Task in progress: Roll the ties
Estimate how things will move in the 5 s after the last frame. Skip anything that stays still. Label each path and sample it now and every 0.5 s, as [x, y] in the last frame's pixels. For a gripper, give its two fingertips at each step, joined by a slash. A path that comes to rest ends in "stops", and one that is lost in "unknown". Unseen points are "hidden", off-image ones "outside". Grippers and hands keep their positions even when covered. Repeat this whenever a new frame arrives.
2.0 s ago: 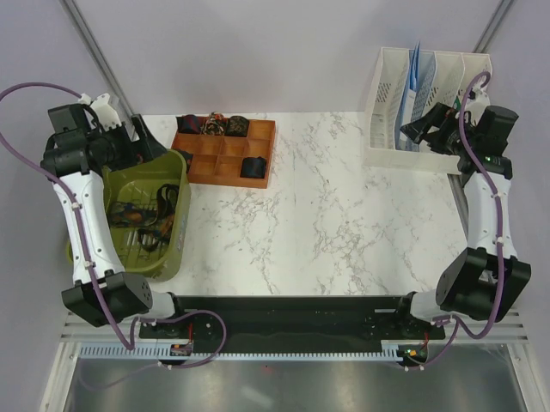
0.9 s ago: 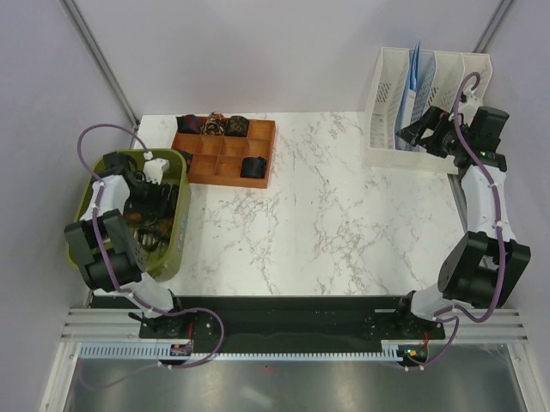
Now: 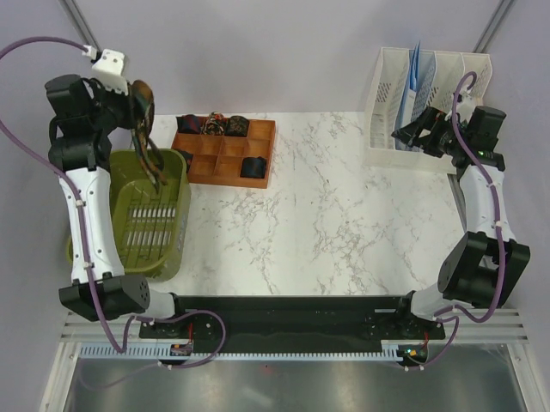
orange and green patterned tie: [147, 133] [261, 116] [288, 187] [302, 190] [323, 214] [351, 249] [360, 259] [360, 259] [361, 256] [342, 252] [302, 238]
robot's left gripper: [141, 100]/[141, 100] [249, 73]/[249, 73] [303, 161]/[303, 161] [316, 167]/[316, 167] [348, 188]/[348, 188] [321, 159]/[322, 173] [311, 227]/[307, 243] [374, 294]/[361, 311] [372, 290]/[366, 297] [352, 232]/[352, 232] [283, 216]/[283, 217]
robot's right gripper: [394, 134]/[413, 141] [393, 133]/[411, 138] [370, 147]/[387, 146] [328, 155]/[340, 145] [381, 147]/[403, 146] [391, 154]/[414, 154] [385, 210]/[400, 207] [400, 212]/[414, 215] [406, 217]/[418, 221] [404, 221]/[415, 221] [351, 224]/[363, 216]

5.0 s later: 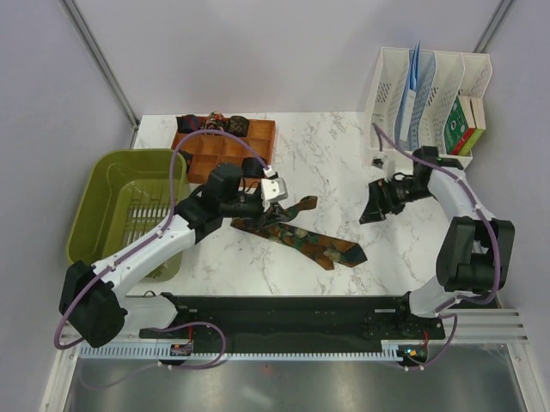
orange and green patterned tie: [302, 238] [302, 238] [302, 238] [315, 238] [337, 243] [342, 245] [351, 241] [349, 233] [349, 226] stops
robot's left gripper: [289, 216]/[289, 216] [267, 208]/[267, 208] [257, 204]/[257, 204] [252, 206]/[256, 209] [253, 214]/[259, 226] [292, 254]/[291, 266] [263, 250]/[263, 250] [230, 217]/[230, 217] [224, 203]/[228, 210] [249, 227]/[248, 242] [254, 232]/[252, 247]
robot's right gripper: [360, 220]/[372, 214] [317, 242]/[326, 224] [317, 252]/[320, 244] [337, 251]/[337, 251] [376, 261]/[376, 261] [376, 259]/[376, 259] [387, 255]/[387, 255] [404, 246]/[404, 246] [412, 224]/[413, 218] [368, 215]/[373, 202] [305, 213]/[310, 205]

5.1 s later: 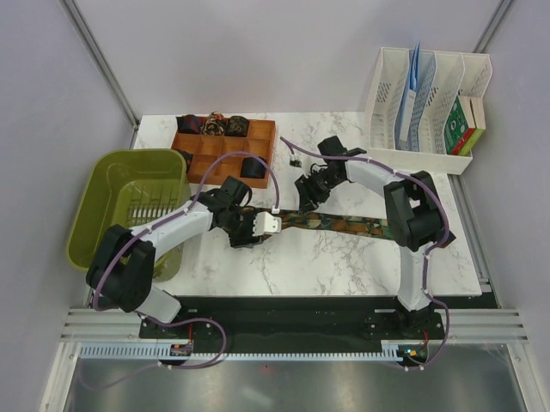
robot's left gripper: [254, 231]/[253, 246] [255, 239]/[255, 240] [256, 224]/[257, 227] [248, 216]/[250, 235] [244, 224]/[245, 247] [242, 227]/[243, 248] [242, 226]/[243, 247] [234, 214]/[236, 235] [222, 224]/[224, 242] [215, 220]/[218, 239] [216, 220]/[218, 239]
robot's right gripper: [300, 213]/[306, 206] [287, 217]/[287, 217] [296, 215]/[300, 209] [379, 205]/[384, 200] [400, 228]/[404, 222] [397, 235]/[398, 233] [403, 226]/[403, 226] [406, 225]/[406, 225] [407, 230]/[410, 220] [364, 213]/[368, 205] [300, 211]/[304, 207]

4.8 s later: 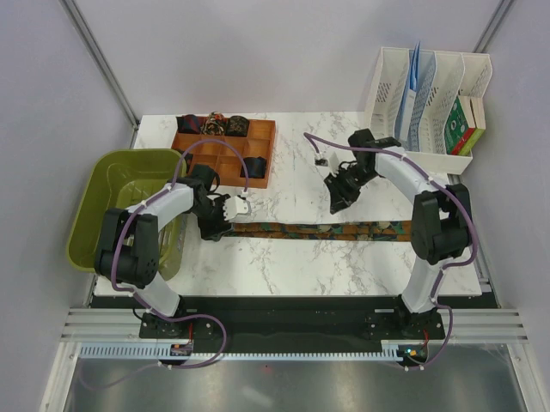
robot's left gripper: [216, 221]/[218, 239] [215, 219]/[218, 237] [215, 219]/[218, 237] [215, 223]/[217, 242] [214, 232]/[215, 242] [230, 222]/[230, 231] [254, 229]/[254, 238] [260, 230]/[260, 237] [262, 230]/[262, 237] [262, 229]/[263, 239] [240, 222]/[243, 240]
robot's right gripper: [331, 211]/[333, 208] [277, 219]/[282, 213] [265, 229]/[268, 225] [268, 229]/[273, 225] [281, 228]/[283, 227] [282, 234]/[284, 233] [278, 225]/[283, 225] [271, 224]/[277, 226] [265, 229]/[271, 232] [264, 229]/[264, 230] [269, 233]/[269, 233]

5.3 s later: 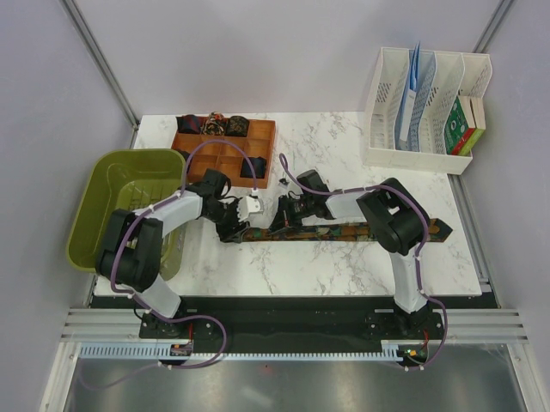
robot's left gripper: [239, 227]/[241, 241] [256, 226]/[256, 233] [265, 233]/[265, 239] [266, 233]/[266, 238] [266, 233]/[266, 238] [266, 231]/[266, 240] [252, 225]/[254, 242] [257, 228]/[258, 235] [283, 225]/[283, 232] stops
robot's right gripper: [269, 233]/[269, 233] [269, 233]/[269, 233] [271, 230]/[271, 230] [279, 216]/[285, 218] [279, 221]/[285, 223] [283, 230]/[283, 230] [284, 232]/[284, 232] [284, 232]/[284, 232] [283, 232]/[283, 232] [283, 232]/[284, 232] [292, 220]/[297, 223]

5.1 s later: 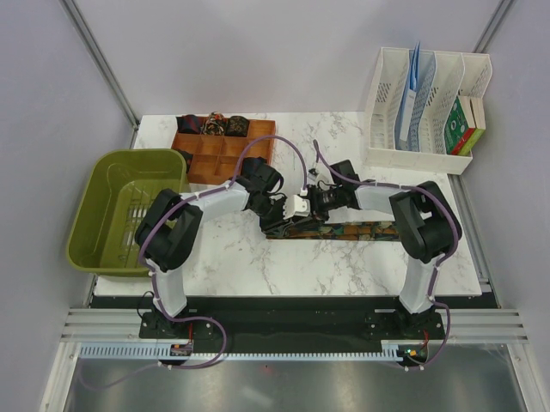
robot's left gripper: [282, 229]/[282, 237] [282, 229]/[282, 238] [265, 222]/[267, 241] [270, 225]/[273, 241] [288, 222]/[290, 232] [277, 226]/[280, 246] [263, 202]/[269, 228] [273, 219]/[276, 242] [275, 223]/[277, 239] [286, 224]/[286, 231] [295, 225]/[296, 231]

